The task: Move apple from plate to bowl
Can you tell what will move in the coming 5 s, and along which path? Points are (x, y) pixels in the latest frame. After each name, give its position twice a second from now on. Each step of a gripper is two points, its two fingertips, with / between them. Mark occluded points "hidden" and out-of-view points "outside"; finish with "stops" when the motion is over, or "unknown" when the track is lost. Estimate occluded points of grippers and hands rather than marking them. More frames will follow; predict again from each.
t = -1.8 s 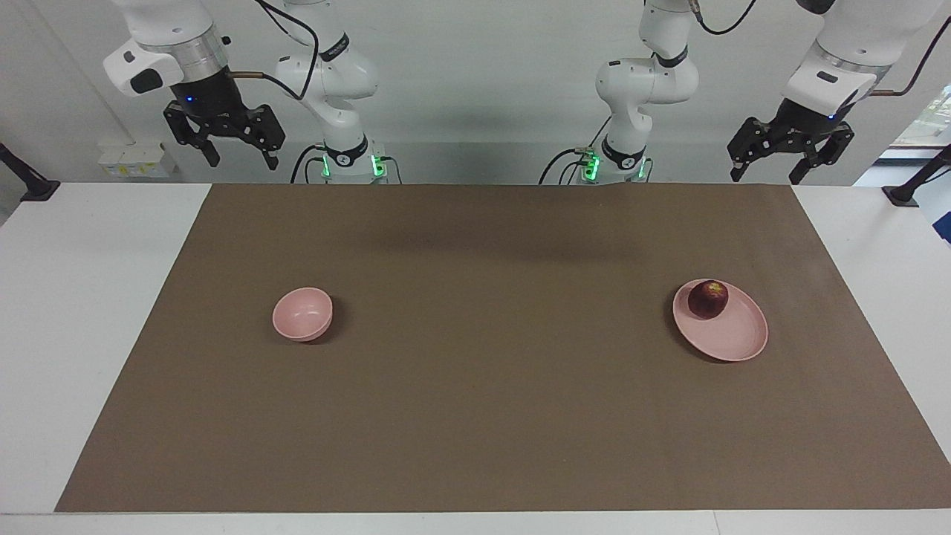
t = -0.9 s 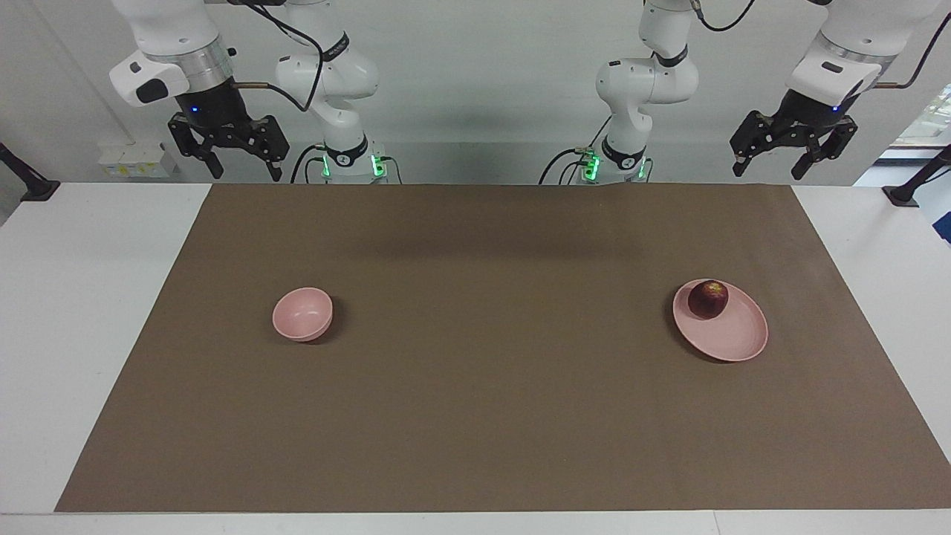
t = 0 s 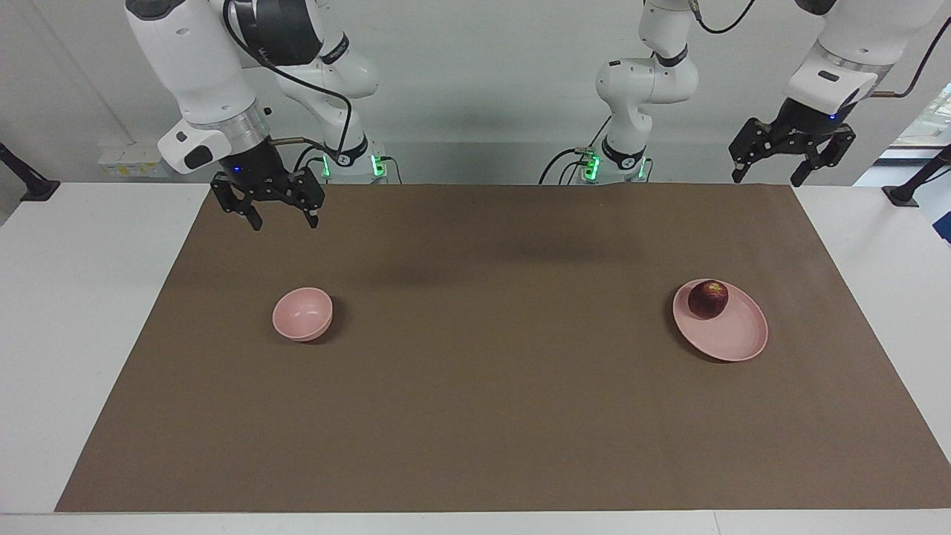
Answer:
dark red apple: (707, 299) (707, 299) (707, 299) (707, 299) (707, 300) (717, 303) (705, 313) (652, 326) (593, 325) (563, 314) (559, 309)
robot's left gripper: (739, 180)/(794, 183) (735, 227)/(786, 232) (716, 259)/(763, 264) (701, 292)/(744, 297) (696, 297)/(737, 302) (702, 299)/(732, 303) (709, 310)/(738, 314) (649, 325)/(673, 331) (592, 320)/(610, 329) (562, 305)/(581, 318) (557, 302)/(577, 316)
robot's right gripper: (262, 227)/(314, 224) (289, 236)/(338, 234) (349, 280)/(394, 277) (401, 288)/(444, 286) (426, 295)/(467, 294) (443, 296)/(483, 297) (466, 294)/(501, 298) (498, 289)/(517, 306) (524, 296)/(537, 324) (534, 305)/(546, 335) (541, 300)/(552, 331)

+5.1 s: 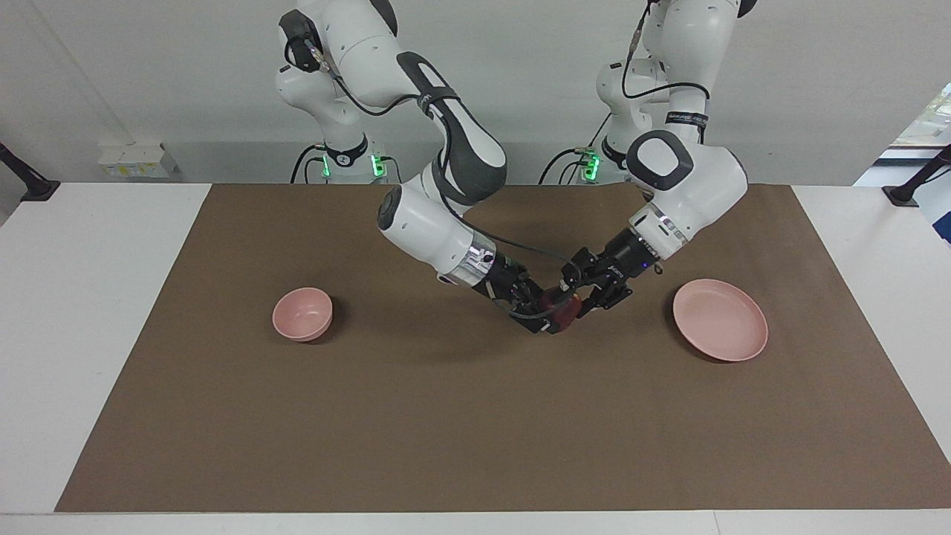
dark red apple: (559, 308) (556, 303) (555, 303) (541, 300) (480, 284) (390, 273) (314, 282) (295, 297) (295, 308) (299, 313) (301, 316)
robot's left gripper: (556, 301)/(576, 315) (550, 297)/(570, 313) (549, 297)/(569, 313) (556, 291)/(586, 312) (569, 299)/(609, 319) (605, 302)/(645, 319) (641, 277)/(689, 294) (693, 216)/(745, 230) (705, 187)/(760, 199) (721, 173)/(780, 182) (732, 173)/(791, 180)
robot's right gripper: (544, 298)/(556, 329) (550, 298)/(560, 325) (550, 300)/(560, 325) (538, 297)/(547, 322) (478, 281)/(490, 304) (384, 266)/(410, 280) (298, 285)/(330, 292) (279, 297)/(309, 304) (283, 308)/(313, 315) (289, 313)/(318, 320) (285, 312)/(322, 321)

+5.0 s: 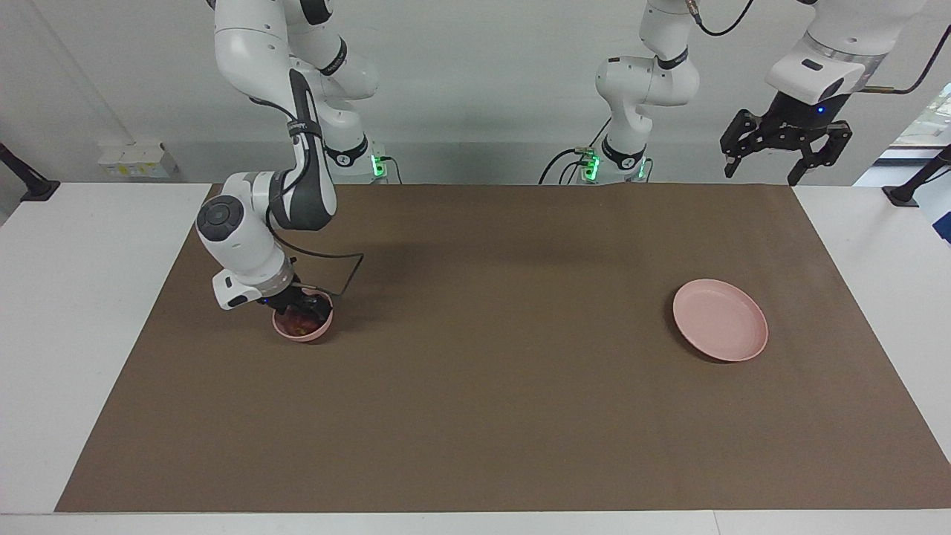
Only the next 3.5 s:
robot's left gripper: (732, 173)/(790, 180) (735, 161)/(794, 167) (740, 161)/(799, 167) (740, 161)/(799, 167) (740, 160)/(799, 166) (735, 160)/(794, 166) (741, 160)/(799, 165) (756, 161)/(814, 165)
robot's right gripper: (285, 312)/(322, 321) (276, 306)/(316, 315) (275, 249)/(322, 257) (261, 179)/(313, 188) (201, 143)/(258, 150) (218, 152)/(272, 157) (212, 154)/(266, 160) (211, 158)/(263, 161)

